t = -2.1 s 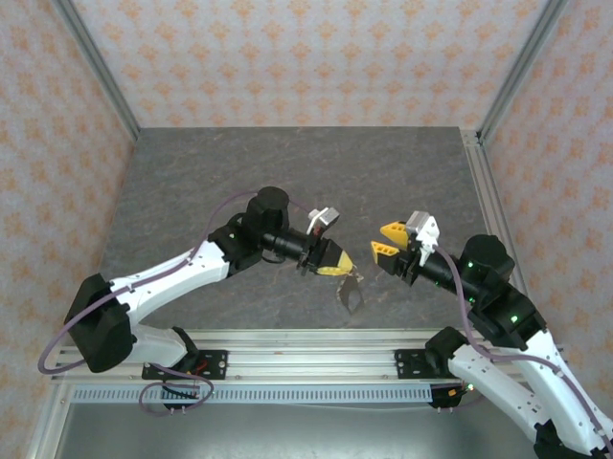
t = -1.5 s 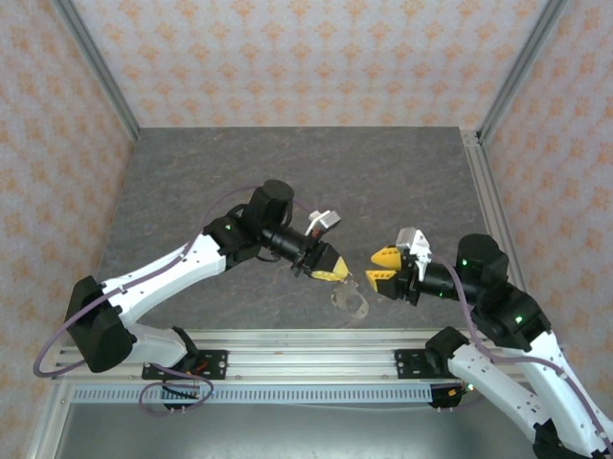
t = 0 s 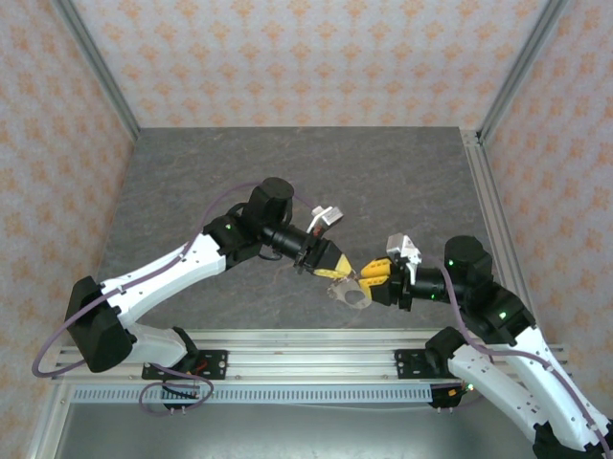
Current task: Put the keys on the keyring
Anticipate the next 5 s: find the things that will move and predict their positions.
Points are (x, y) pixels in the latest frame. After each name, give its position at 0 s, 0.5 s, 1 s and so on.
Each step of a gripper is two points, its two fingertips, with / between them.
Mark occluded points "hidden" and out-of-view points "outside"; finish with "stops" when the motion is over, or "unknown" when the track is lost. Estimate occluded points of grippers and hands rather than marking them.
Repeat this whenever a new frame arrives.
robot's left gripper: (349, 272)/(349, 272) (350, 271)/(350, 271) (351, 272)/(351, 272) (351, 272)/(351, 272) (352, 271)/(352, 270) (355, 267)/(355, 267) (353, 260)/(353, 260) (349, 261)/(350, 261) (344, 260)/(344, 260) (343, 262)/(343, 262) (341, 265)/(341, 265)
robot's right gripper: (359, 282)/(361, 273) (358, 278)/(360, 270) (357, 273)/(358, 272) (355, 266)/(355, 265) (352, 263)/(353, 259) (355, 259)/(359, 250) (354, 245)/(364, 230) (360, 221)/(383, 203) (372, 237)/(390, 215) (363, 265)/(371, 245) (356, 262)/(360, 249)

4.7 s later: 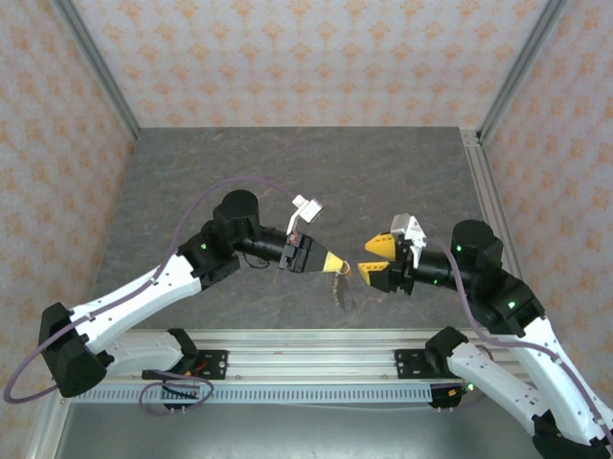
robot's left gripper: (341, 265)/(341, 265) (341, 266)/(341, 266) (341, 269)/(341, 269) (342, 273)/(342, 273) (344, 275)/(344, 275) (345, 276)/(345, 276) (345, 277)/(345, 277) (346, 277)/(346, 277) (348, 273)/(348, 273) (350, 268)/(350, 268) (344, 263)/(344, 263)
robot's right gripper: (358, 265)/(365, 247) (355, 264)/(359, 251) (349, 265)/(352, 249) (352, 270)/(354, 252) (352, 275)/(354, 256) (353, 278)/(353, 259) (349, 272)/(349, 254) (348, 270)/(348, 256) (351, 265)/(355, 241) (361, 256)/(366, 237) (346, 257)/(349, 249)

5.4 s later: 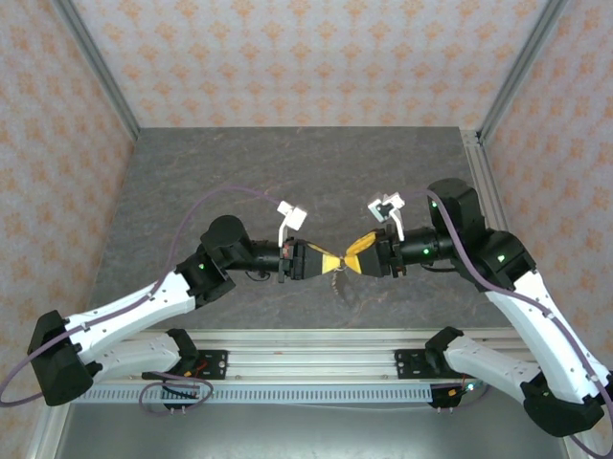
metal keyring plate with rings: (344, 289) (342, 290) (341, 291) (339, 292) (340, 292) (341, 291) (348, 292) (331, 290) (338, 295) (346, 290) (343, 294)
robot's left gripper: (339, 261)/(339, 262) (339, 261)/(339, 261) (339, 260)/(339, 260) (339, 259)/(339, 260) (340, 262)/(340, 262) (316, 255)/(319, 266) (331, 241)/(333, 256) (334, 252)/(330, 271) (335, 241)/(330, 259) (338, 247)/(333, 260) (334, 257)/(329, 266)
robot's right gripper: (346, 260)/(348, 254) (343, 260)/(344, 256) (343, 263)/(343, 260) (344, 266)/(345, 263) (345, 265)/(345, 264) (344, 267)/(344, 267) (341, 271)/(341, 271) stops

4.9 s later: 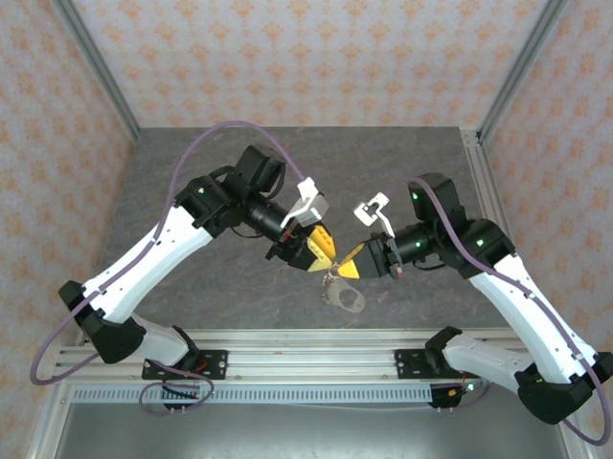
metal keyring plate with rings: (344, 294) (341, 294) (340, 296) (344, 295) (342, 294) (343, 293) (347, 292) (346, 287) (346, 277) (347, 263) (345, 263)
robot's left gripper: (335, 255)/(330, 264) (337, 254)/(332, 264) (342, 264)/(337, 273) (329, 259)/(324, 268) (330, 256)/(323, 268) (336, 260)/(330, 269) (331, 267)/(329, 270) (326, 271)/(326, 271) (333, 264)/(333, 265) (343, 252)/(343, 252) (345, 241)/(345, 242)
robot's right gripper: (340, 271)/(340, 271) (340, 272)/(340, 272) (341, 274)/(341, 274) (341, 274)/(341, 274) (341, 274)/(341, 274) (341, 274)/(341, 274) (341, 273)/(341, 273) (341, 269)/(341, 269) (342, 250)/(342, 250) (345, 240)/(345, 240) (348, 232)/(348, 232)

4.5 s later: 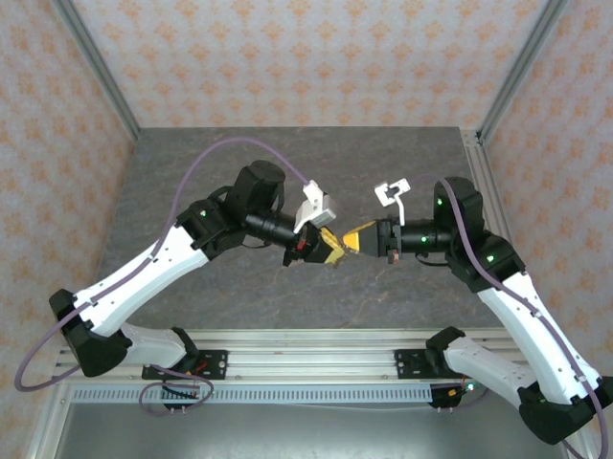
metal keyring plate with rings: (347, 263) (345, 263) (344, 262) (348, 252) (352, 247) (350, 249) (345, 254) (338, 237) (334, 221) stops
key with yellow tag: hidden hidden hidden hidden hidden hidden (327, 233) (322, 229) (321, 217) (326, 211) (330, 207)
robot's left gripper: (343, 252)/(343, 252) (345, 241)/(345, 242) (341, 233)/(341, 233) (337, 223)/(339, 230) (335, 218)/(337, 227) (341, 217)/(341, 226) (343, 222)/(343, 223) (337, 209)/(338, 209) (331, 196)/(332, 196) (328, 191)/(329, 191) (329, 186)/(329, 186)
robot's right gripper: (345, 240)/(345, 240) (348, 232)/(348, 232) (349, 231)/(349, 231) (349, 225)/(349, 225) (350, 222)/(350, 222) (347, 222)/(347, 222) (347, 222)/(347, 222) (348, 234)/(354, 222) (351, 233)/(362, 222) (343, 227)/(354, 216) (331, 219)/(341, 207)

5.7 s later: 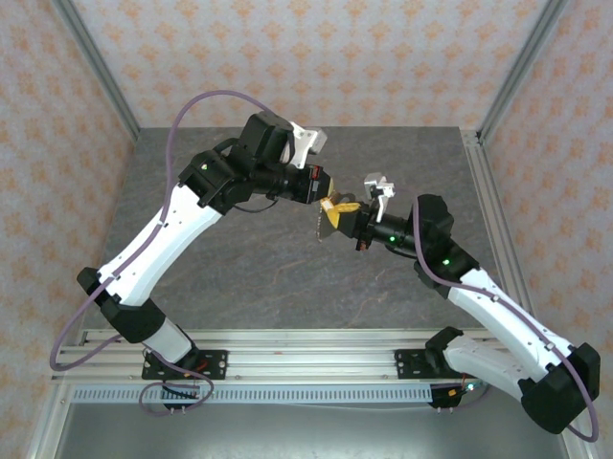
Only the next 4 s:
metal keyring plate with rings: (332, 215) (330, 207) (332, 215) (335, 213) (337, 215) (338, 231) (339, 227) (317, 214) (308, 235)
key with yellow tag: (329, 208) (336, 207) (341, 205) (344, 205) (346, 205) (346, 204) (342, 201) (321, 204) (318, 223)
robot's left gripper: (330, 186)/(331, 186) (325, 184)/(325, 185) (322, 193)/(322, 193) (322, 199)/(322, 199) (322, 200)/(322, 201) (317, 203)/(328, 209) (288, 202)/(306, 209) (259, 203)/(279, 210) (245, 204)/(268, 208)
robot's right gripper: (330, 212)/(330, 212) (339, 212)/(339, 212) (345, 209)/(345, 209) (347, 209)/(347, 209) (351, 210)/(351, 210) (351, 210)/(351, 210) (346, 207)/(346, 207) (329, 204)/(329, 204) (317, 222)/(317, 222)

